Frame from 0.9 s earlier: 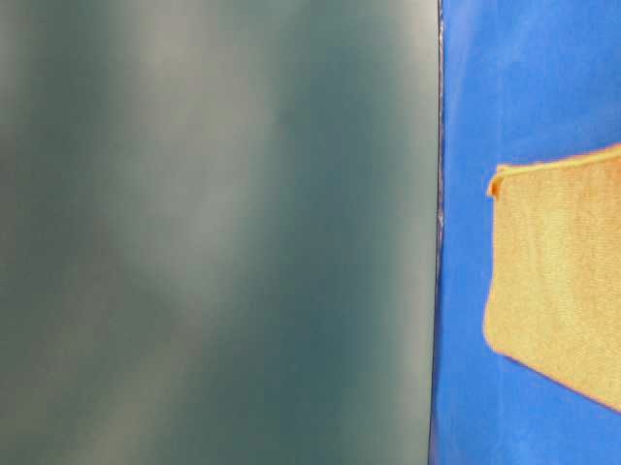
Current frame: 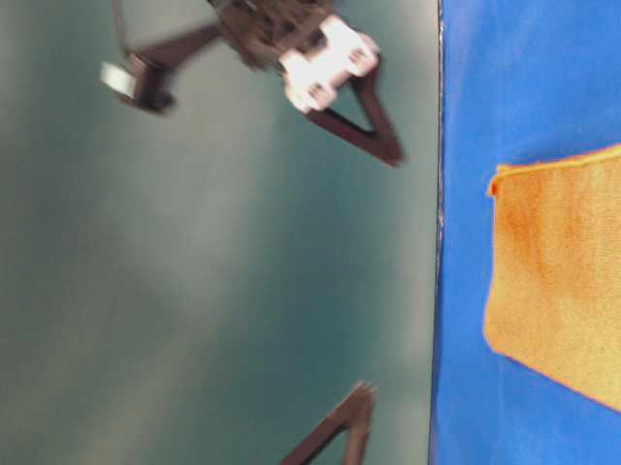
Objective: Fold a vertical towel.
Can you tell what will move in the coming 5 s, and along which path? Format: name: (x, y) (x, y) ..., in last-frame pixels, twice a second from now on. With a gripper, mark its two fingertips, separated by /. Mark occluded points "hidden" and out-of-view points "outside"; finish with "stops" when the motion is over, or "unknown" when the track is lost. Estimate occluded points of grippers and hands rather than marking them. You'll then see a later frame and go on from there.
orange towel: (567, 271) (567, 271) (567, 271) (565, 270) (549, 264) (534, 258) (523, 255) (517, 257) (552, 258) (567, 259) (572, 260)
left gripper: (375, 388)/(363, 384) (476, 339)/(467, 334) (510, 334)/(503, 327) (506, 323)/(502, 319) (459, 312)/(455, 307) (424, 306)/(420, 301) (418, 318)/(413, 314) (424, 346)/(418, 342) (526, 363)/(519, 358) (561, 363)/(553, 356) (597, 381)/(577, 364)
right gripper: (402, 159)/(396, 164) (493, 180)/(487, 186) (514, 189)/(509, 196) (507, 185)/(503, 191) (470, 176)/(466, 181) (435, 172)/(431, 176) (419, 172)/(414, 177) (425, 167)/(420, 172) (475, 156)/(470, 163) (533, 156)/(527, 164) (588, 144)/(566, 155)

